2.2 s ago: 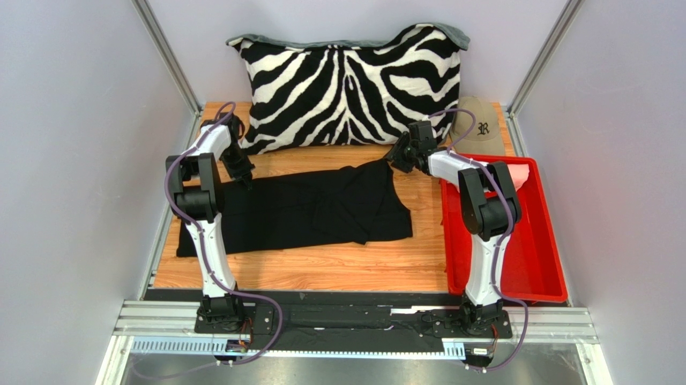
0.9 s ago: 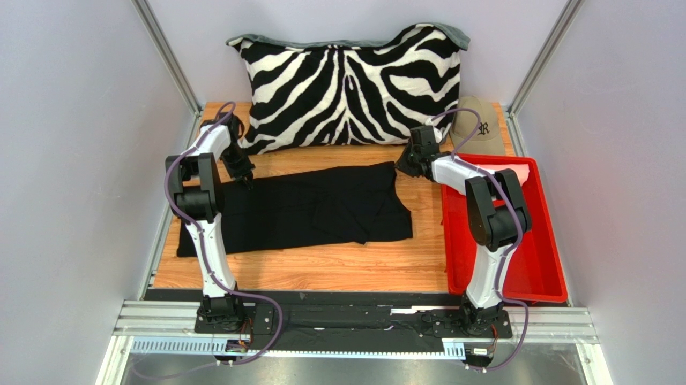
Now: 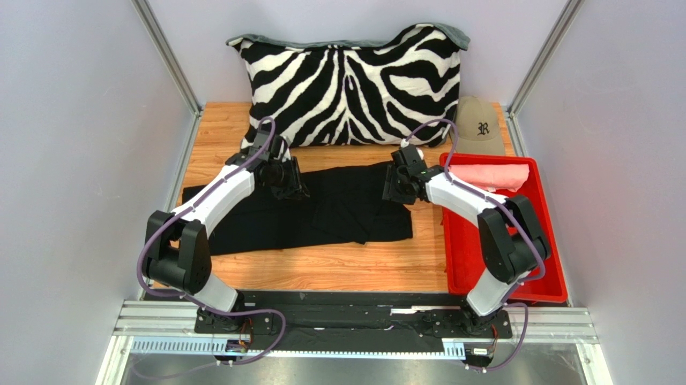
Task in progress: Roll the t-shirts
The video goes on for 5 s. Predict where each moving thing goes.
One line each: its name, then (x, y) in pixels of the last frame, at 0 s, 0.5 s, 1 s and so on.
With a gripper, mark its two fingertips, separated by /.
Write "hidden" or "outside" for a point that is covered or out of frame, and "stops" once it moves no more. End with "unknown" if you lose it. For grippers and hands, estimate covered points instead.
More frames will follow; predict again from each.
left gripper: (297, 200)/(310, 196) (293, 218)/(305, 214) (287, 230)/(298, 225) (281, 235)/(292, 230) (280, 238)/(290, 233) (280, 238)/(290, 233) (280, 238)/(290, 233) (280, 238)/(290, 233) (280, 238)/(290, 233) (280, 236)/(292, 229) (281, 224)/(294, 217)
right gripper: (384, 200)/(399, 204) (385, 204)/(399, 207) (387, 205)/(399, 207) (386, 203)/(397, 205) (385, 201)/(395, 203) (384, 201)/(393, 203) (384, 201)/(392, 203) (384, 201)/(392, 203) (384, 200)/(390, 201) (382, 190)/(389, 192) (377, 190)/(390, 192)

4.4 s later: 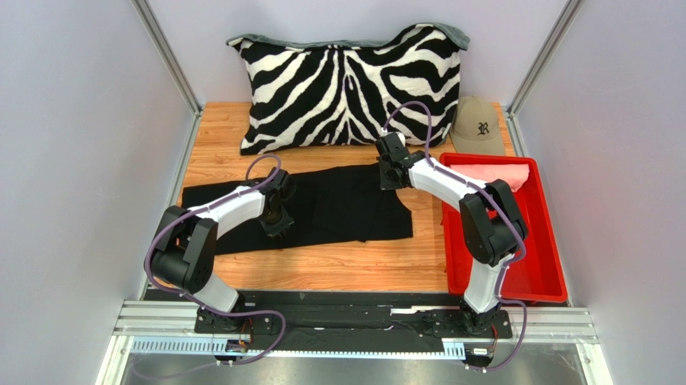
black t-shirt: (301, 209) (301, 209) (301, 209) (304, 209) (326, 202) (335, 199) (337, 199) (337, 199) (337, 199) (337, 200) (344, 204)
left gripper: (280, 238)/(292, 232) (281, 227)/(294, 220) (282, 216)/(296, 208) (281, 214)/(296, 207) (272, 213)/(286, 205) (259, 215)/(273, 205) (240, 217)/(252, 204) (222, 211)/(233, 197) (218, 209)/(229, 196) (222, 214)/(233, 202) (230, 218)/(241, 209)
right gripper: (383, 190)/(389, 191) (378, 190)/(390, 192) (374, 189)/(390, 193) (382, 195)/(392, 197) (400, 176)/(408, 177) (400, 171)/(409, 171) (394, 168)/(407, 168) (366, 176)/(383, 177) (325, 202)/(343, 201) (299, 227)/(315, 224) (319, 232)/(333, 227)

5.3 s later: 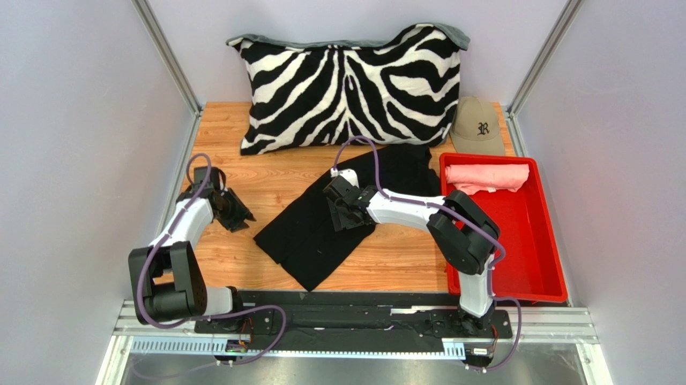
left gripper: (243, 229)/(255, 220) (249, 244)/(259, 232) (241, 248)/(252, 235) (245, 254)/(255, 241) (246, 254)/(256, 241) (248, 254)/(258, 242) (251, 252)/(260, 241) (253, 250)/(261, 240) (255, 245)/(262, 236) (257, 237)/(265, 229) (257, 237)/(267, 226)
right gripper: (336, 231)/(348, 227) (329, 237)/(344, 232) (310, 269)/(325, 261) (302, 296)/(315, 291) (297, 300)/(310, 296) (299, 299)/(309, 294) (304, 290)/(311, 287) (306, 282)/(313, 279) (309, 276)/(316, 273) (315, 271)/(322, 267) (322, 266)/(330, 262)

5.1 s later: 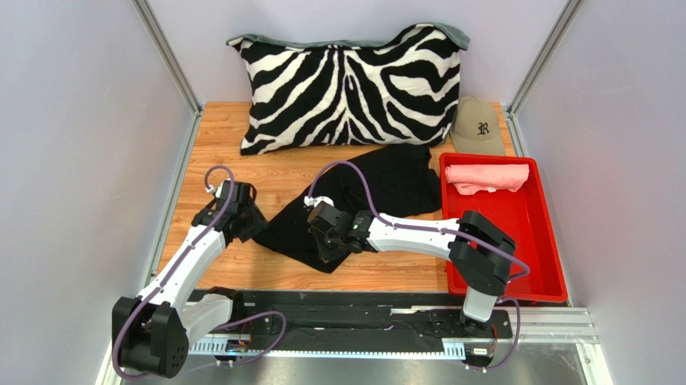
left gripper: (256, 237)/(267, 226) (258, 250)/(271, 234) (261, 252)/(272, 238) (259, 241)/(267, 232) (261, 226)/(267, 220) (273, 218)/(281, 215) (279, 214)/(289, 213) (277, 214)/(288, 211) (281, 227)/(292, 221) (286, 229)/(297, 222) (276, 220)/(286, 213)
right gripper: (323, 263)/(332, 259) (323, 263)/(332, 260) (324, 263)/(332, 260) (319, 262)/(328, 260) (307, 264)/(316, 262) (313, 261)/(322, 261) (320, 261)/(330, 260) (323, 261)/(332, 260) (326, 261)/(334, 260) (326, 253)/(337, 254) (329, 258)/(341, 256)

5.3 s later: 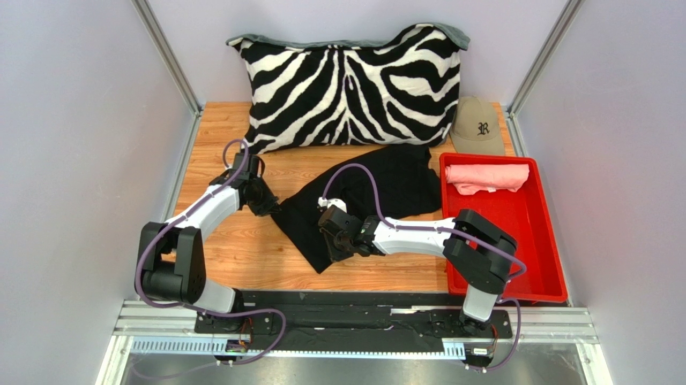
left gripper: (270, 215)/(280, 206) (269, 215)/(279, 206) (264, 224)/(277, 212) (266, 233)/(279, 219) stops
right gripper: (331, 262)/(343, 258) (323, 251)/(336, 247) (301, 238)/(314, 233) (305, 239)/(318, 235) (297, 230)/(310, 227) (298, 235)/(311, 231) (316, 215)/(330, 214) (337, 208)/(351, 208) (341, 217)/(355, 216) (333, 235)/(347, 232) (314, 269)/(326, 263)

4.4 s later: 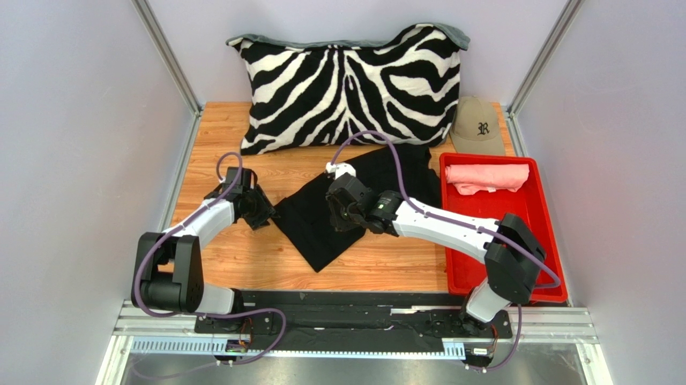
right gripper: (336, 231)/(349, 228) (315, 268)/(327, 262) (308, 272)/(319, 267) (308, 277)/(317, 273) (308, 277)/(316, 273) (309, 270)/(316, 267) (304, 268)/(311, 268) (307, 263)/(315, 263) (306, 260)/(316, 260) (301, 257)/(313, 257) (298, 261)/(311, 264)

